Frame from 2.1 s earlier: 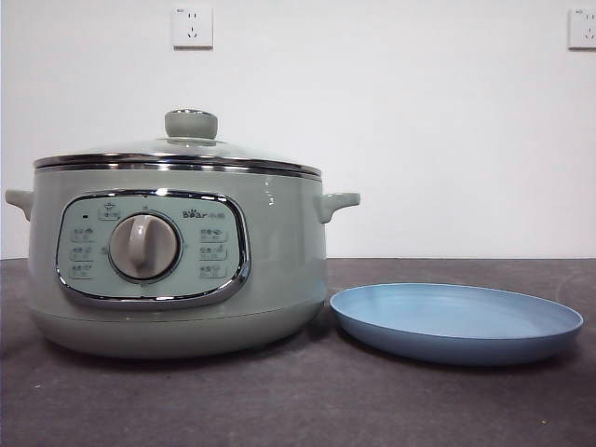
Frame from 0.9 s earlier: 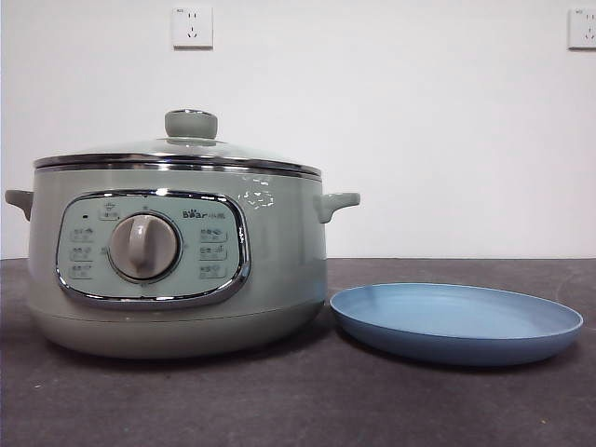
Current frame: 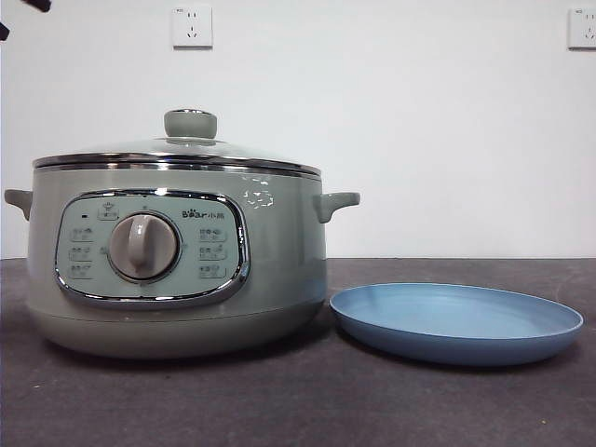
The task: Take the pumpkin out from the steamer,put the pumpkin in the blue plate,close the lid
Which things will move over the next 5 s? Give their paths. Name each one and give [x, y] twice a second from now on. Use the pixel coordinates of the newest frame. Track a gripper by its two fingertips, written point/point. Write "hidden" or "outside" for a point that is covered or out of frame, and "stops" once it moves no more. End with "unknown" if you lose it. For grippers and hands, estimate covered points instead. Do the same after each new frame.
glass steamer lid with knob: [179, 149] [179, 149] [179, 149] [179, 149] [179, 149] [161, 111] [138, 61] hidden hidden hidden hidden
left gripper: [6, 37]/[48, 9] [93, 29]/[133, 1] [167, 101]/[227, 71] [174, 135]/[222, 118] [175, 133]/[214, 125] [157, 87]/[195, 80] [133, 29]/[170, 22] outside outside outside outside
right gripper: outside outside outside outside outside outside [450, 0]/[466, 40] [294, 58]/[338, 104] [167, 180]/[250, 202] [151, 208]/[227, 222] [314, 71]/[391, 64]

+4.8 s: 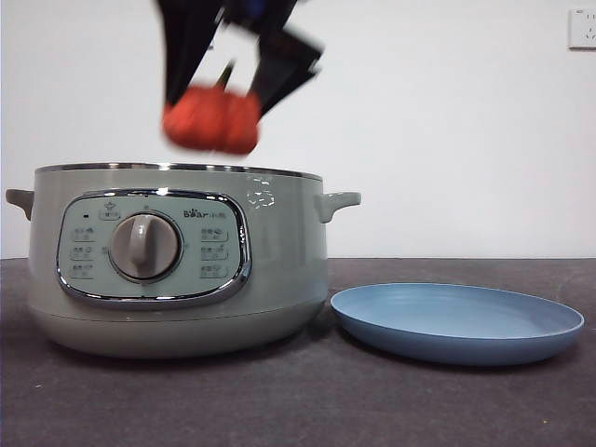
glass steamer lid with knob: hidden [84, 0] [93, 3] [93, 3] [95, 7] [125, 58] [183, 145] [181, 147] stops
orange toy pumpkin: [211, 116] [526, 27] [472, 199] [462, 272] [460, 297] stops
left gripper: outside outside outside outside outside outside [183, 122]/[221, 119] [174, 122]/[214, 119] [118, 68]/[155, 54] outside outside
right gripper: [171, 106]/[250, 119] [480, 32]/[556, 4] [427, 202]/[511, 187] [418, 272]/[501, 263] [406, 284]/[502, 280] [412, 132]/[502, 147] [451, 40]/[544, 62] [452, 39]/[544, 62] [470, 48]/[549, 69] outside outside

